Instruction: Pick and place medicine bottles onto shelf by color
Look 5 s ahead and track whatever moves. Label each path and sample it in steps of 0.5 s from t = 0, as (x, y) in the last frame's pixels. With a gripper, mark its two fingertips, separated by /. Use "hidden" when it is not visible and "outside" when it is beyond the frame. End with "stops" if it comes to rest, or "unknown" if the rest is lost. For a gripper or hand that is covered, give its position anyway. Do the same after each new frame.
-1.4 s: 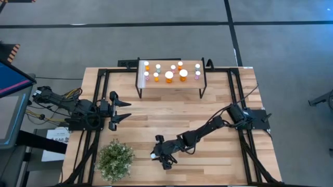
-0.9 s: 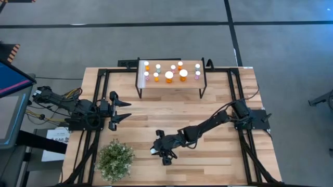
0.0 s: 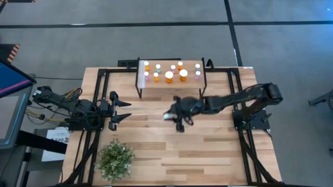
green medicine bottle with white cap: (166, 117) (175, 104) (184, 91) (189, 84) (192, 82) stops
robot's left gripper: (131, 105)/(131, 114) (131, 105)/(131, 113) (131, 105)/(131, 113) (132, 105)/(132, 113) (131, 104)/(132, 113) (131, 104)/(132, 113) (131, 104)/(132, 113) (131, 104)/(131, 112) (122, 101)/(122, 109) (125, 110)/(125, 111) (127, 118)/(127, 118)
robot's right gripper: (164, 121)/(163, 116) (179, 93)/(180, 89) (184, 87)/(185, 83) (187, 86)/(189, 82) (191, 80)/(193, 76) (188, 80)/(190, 76) (188, 81)/(191, 75) (197, 80)/(201, 74) (206, 87)/(208, 81) (207, 92)/(207, 92) (210, 95)/(210, 94)

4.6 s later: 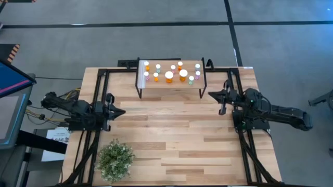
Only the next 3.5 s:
robot's left gripper: (126, 112)/(126, 112) (128, 120)/(128, 120) (129, 122)/(129, 122) stops

